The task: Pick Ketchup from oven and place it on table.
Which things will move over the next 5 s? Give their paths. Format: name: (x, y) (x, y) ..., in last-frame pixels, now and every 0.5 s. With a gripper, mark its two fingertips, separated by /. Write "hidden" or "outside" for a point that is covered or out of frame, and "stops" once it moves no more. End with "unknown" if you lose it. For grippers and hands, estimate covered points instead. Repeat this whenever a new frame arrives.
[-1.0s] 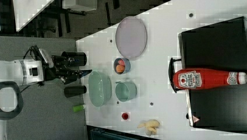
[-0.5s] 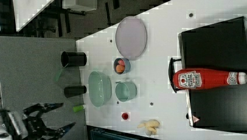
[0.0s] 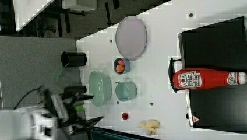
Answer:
red ketchup bottle: (207, 79) (207, 79) (207, 79) (202, 78) (192, 77) (173, 75) (115, 68) (125, 74) (140, 78) (152, 80) (152, 80)
black robot gripper: (94, 97)/(104, 117) (133, 81)/(142, 104) (172, 65)/(181, 92) (184, 66)/(189, 91) (178, 68)/(181, 89) (162, 69)/(165, 87) (108, 65)/(113, 80) (118, 70)/(123, 83) (134, 74)/(138, 85) (144, 74)/(147, 85) (122, 70)/(126, 85)

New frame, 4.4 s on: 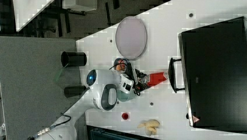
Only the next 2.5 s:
black robot gripper: (149, 75)/(151, 85) (126, 70)/(130, 85) (104, 66)/(109, 84) (91, 64)/(97, 85) (90, 66)/(95, 87) (88, 68)/(93, 89)

